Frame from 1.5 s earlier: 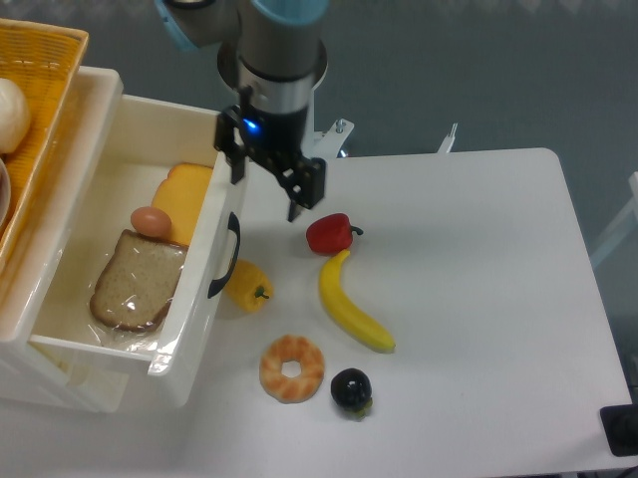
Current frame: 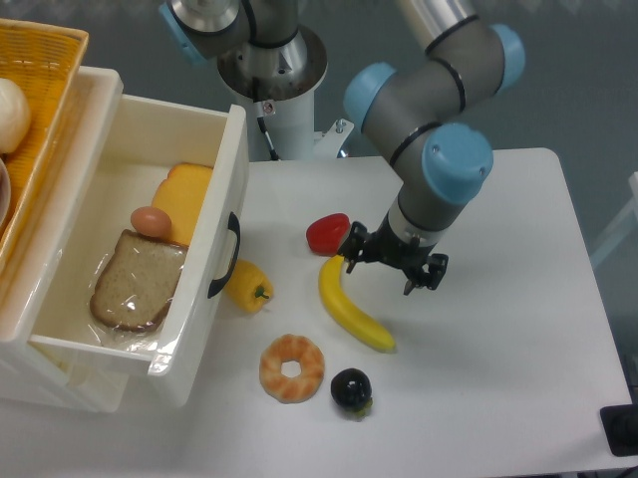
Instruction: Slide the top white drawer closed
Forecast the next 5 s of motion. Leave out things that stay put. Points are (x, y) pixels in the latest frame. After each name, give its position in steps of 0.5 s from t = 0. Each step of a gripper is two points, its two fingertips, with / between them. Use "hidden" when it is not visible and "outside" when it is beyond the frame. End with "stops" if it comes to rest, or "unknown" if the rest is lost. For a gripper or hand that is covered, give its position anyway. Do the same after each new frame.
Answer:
white drawer with black handle: (143, 244) (143, 244) (143, 244) (143, 244) (143, 244) (143, 244) (140, 243) (132, 241) (122, 238) (110, 235) (100, 233)
gripper: (405, 287)/(353, 266) (376, 297)/(324, 281) (344, 303)/(291, 287) (320, 307)/(268, 288) (305, 307)/(253, 287) (299, 308)/(248, 286) (297, 307)/(245, 284) (289, 305)/(237, 281) (275, 304)/(223, 279) (256, 300)/(204, 274) (241, 299)/(190, 271)

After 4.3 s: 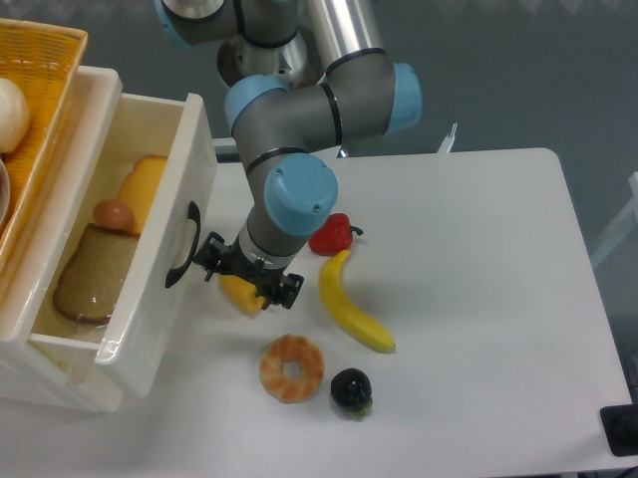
white drawer with black handle: (114, 236) (104, 234) (94, 232) (85, 230) (76, 228) (71, 226) stops
gripper: (263, 302)/(211, 276) (245, 299)/(193, 272) (232, 298)/(181, 268) (219, 297)/(168, 267) (208, 296)/(157, 265) (201, 296)/(150, 264) (201, 295)/(151, 264) (196, 294)/(146, 263) (200, 295)/(150, 264) (279, 312)/(225, 282) (383, 309)/(336, 268)

